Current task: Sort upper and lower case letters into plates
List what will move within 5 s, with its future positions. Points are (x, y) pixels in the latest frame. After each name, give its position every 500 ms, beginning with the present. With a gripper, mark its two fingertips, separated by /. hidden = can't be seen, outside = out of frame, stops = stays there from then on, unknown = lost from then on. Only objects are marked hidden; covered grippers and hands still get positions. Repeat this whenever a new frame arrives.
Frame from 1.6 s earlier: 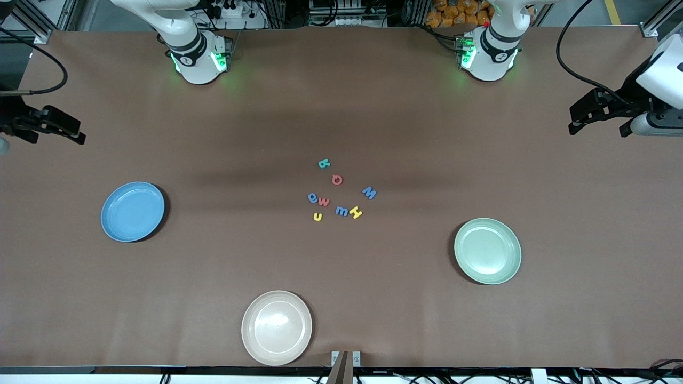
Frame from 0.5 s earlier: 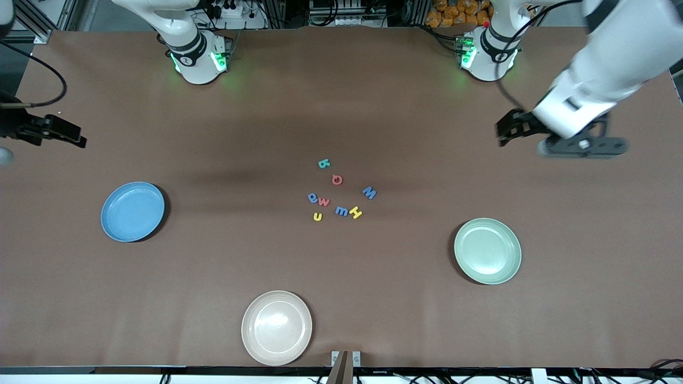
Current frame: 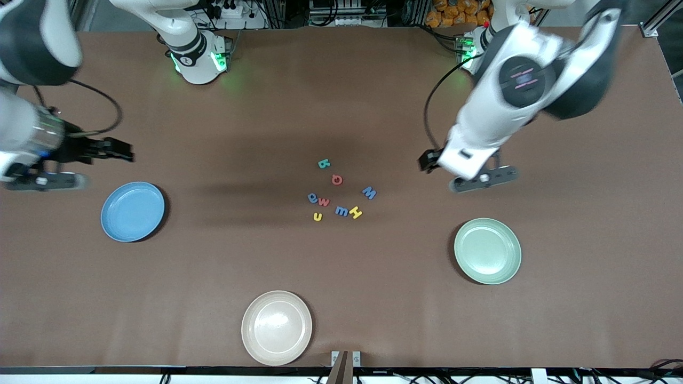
blue uppercase M: (369, 192) hidden hidden hidden hidden hidden hidden hidden hidden hidden (500, 229)
robot's left gripper: (429, 170)/(465, 162) (382, 187)/(410, 173) (364, 201)/(386, 185) (361, 198)/(382, 183) (361, 197)/(379, 183) (366, 198)/(380, 187) (372, 201)/(380, 194) (406, 207)/(414, 200) (454, 221)/(463, 214) (487, 227)/(497, 221) (497, 240)/(507, 234)
robot's right gripper: (93, 160)/(131, 158) (177, 171)/(212, 162) (229, 189)/(260, 183) (236, 197)/(266, 193) (248, 205)/(277, 203) (267, 212)/(295, 215) (272, 216)/(299, 222) (293, 210)/(319, 217) (300, 211)/(326, 216) (304, 212)/(330, 216) (313, 217)/(322, 218)

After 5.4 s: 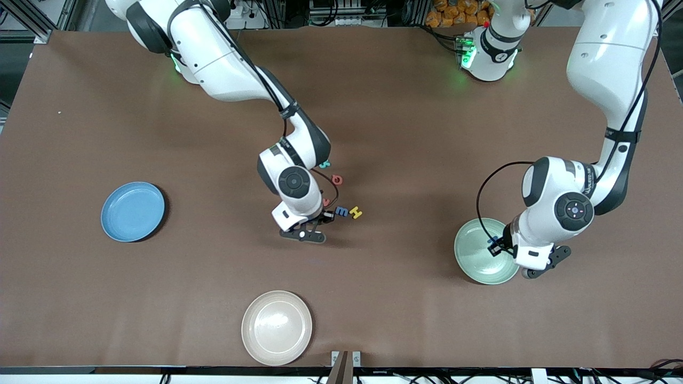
blue uppercase M: (494, 239) (486, 249) hidden (485, 252) stops
yellow lowercase u: hidden hidden hidden hidden hidden hidden (128, 219) (141, 214) hidden hidden (142, 213)
robot's left gripper: (494, 250)/(503, 244) (486, 260)/(508, 245) (448, 255)/(473, 239) (388, 230)/(413, 215) (358, 215)/(383, 203) (355, 221)/(380, 209) (350, 223)/(375, 211) (350, 223)/(374, 211) (348, 220)/(371, 208) (346, 217)/(367, 206) (352, 217)/(360, 212)
robot's right gripper: (310, 220)/(318, 221) (277, 231)/(285, 231) (242, 219)/(250, 218) (213, 212)/(222, 211) (177, 213)/(185, 211) (136, 217)/(144, 214) (113, 219)/(126, 211) (142, 222)/(166, 205) (171, 223)/(196, 208) (174, 223)/(200, 209) (194, 219)/(220, 206)

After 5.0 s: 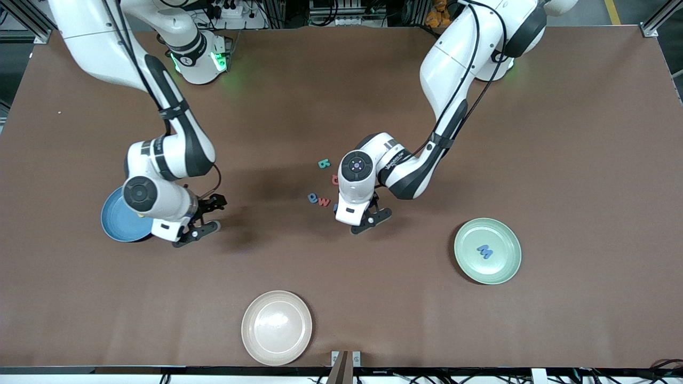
robot's left gripper: (351, 217)/(361, 212) (365, 228)/(374, 222) (412, 234)/(422, 228) (471, 230)/(482, 225) (495, 229)/(506, 224) (500, 229)/(510, 224) (494, 235)/(504, 231) (489, 241)/(507, 234) (484, 246)/(512, 234) (446, 234)/(473, 220) (392, 211)/(418, 195)
robot's right gripper: (193, 219)/(219, 206) (222, 217)/(247, 203) (274, 213)/(297, 193) (321, 224)/(336, 201) (335, 221)/(346, 197) (333, 225)/(341, 200) (333, 222)/(340, 200) (339, 214)/(341, 207) (318, 228)/(321, 220) (236, 249)/(242, 242) (176, 250)/(183, 244)

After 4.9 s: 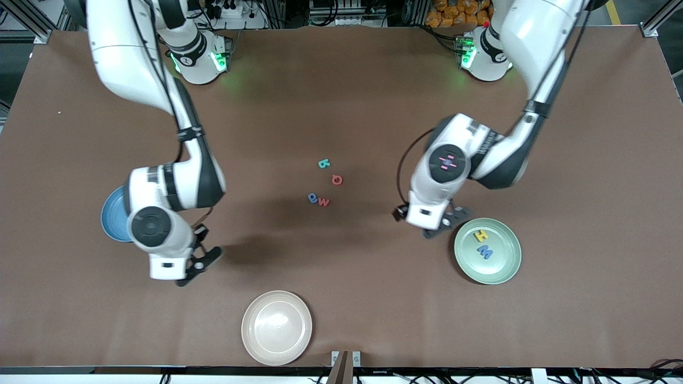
robot's left gripper: (403, 216)/(429, 201) (359, 196)/(382, 178) (334, 185)/(352, 166) (331, 183)/(348, 165) (332, 185)/(347, 169) (335, 183)/(343, 176) (355, 204)/(363, 197) (399, 223)/(408, 216) (435, 227)/(444, 220) (466, 231)/(476, 225) (490, 234)/(501, 228)
robot's right gripper: (186, 251)/(194, 245) (145, 234)/(153, 229) (125, 219)/(134, 213) (116, 228)/(140, 210) (121, 236)/(147, 218) (140, 244)/(167, 225) (143, 243)/(170, 225) (148, 243)/(175, 225) (151, 243)/(178, 225) (183, 237)/(212, 222) (242, 226)/(267, 209)

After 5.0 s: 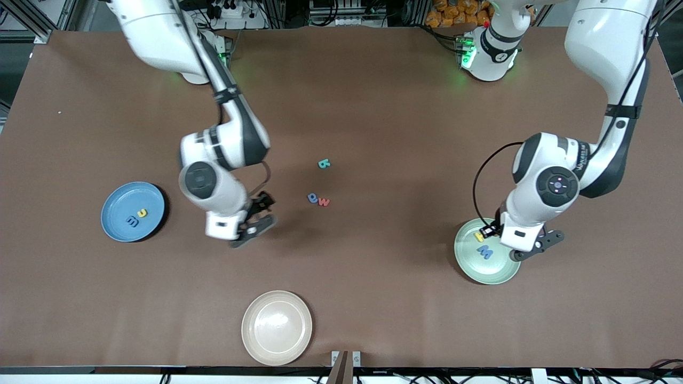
robot's left gripper: (490, 234)/(500, 228) (502, 233)/(512, 228) (496, 241)/(507, 235) (488, 247)/(515, 234) (474, 238)/(503, 225) (468, 227)/(498, 213) (431, 213)/(460, 198) (394, 194)/(420, 177) (342, 174)/(369, 163) (319, 173)/(346, 165) (312, 169)/(338, 162)
robot's right gripper: (240, 226)/(266, 209) (295, 219)/(312, 196) (318, 213)/(329, 188) (318, 212)/(329, 188) (316, 212)/(327, 188) (322, 207)/(325, 200) (321, 207)/(324, 200) (283, 221)/(288, 214) (204, 234)/(211, 228) (130, 236)/(138, 231) (110, 224)/(117, 219)

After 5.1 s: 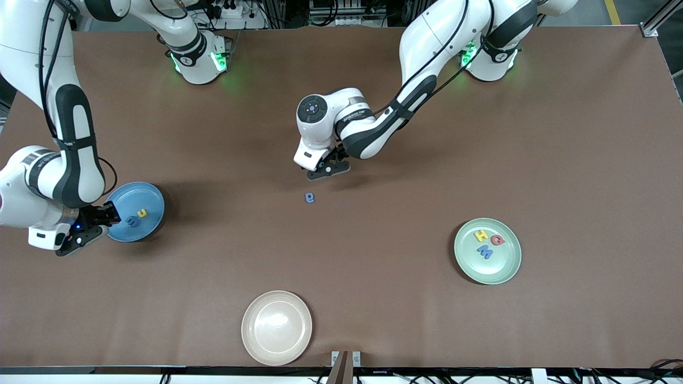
robot's left gripper: (313, 169)/(338, 161) (310, 167)/(334, 158) (316, 169)/(332, 163) (324, 178)/(333, 174) (365, 207)/(375, 201) (442, 233)/(454, 228) (494, 253)/(505, 249) (486, 255)/(497, 252) (491, 265)/(517, 256) (512, 252)/(548, 245) (549, 217)/(591, 209)
robot's right gripper: (110, 223)/(117, 218) (106, 223)/(130, 208) (142, 230)/(164, 211) (172, 229)/(193, 210) (229, 217)/(251, 199) (274, 202)/(299, 188) (286, 201)/(311, 190) (298, 195)/(323, 186) (297, 197)/(322, 188) (294, 200)/(318, 193) (302, 200)/(310, 198)

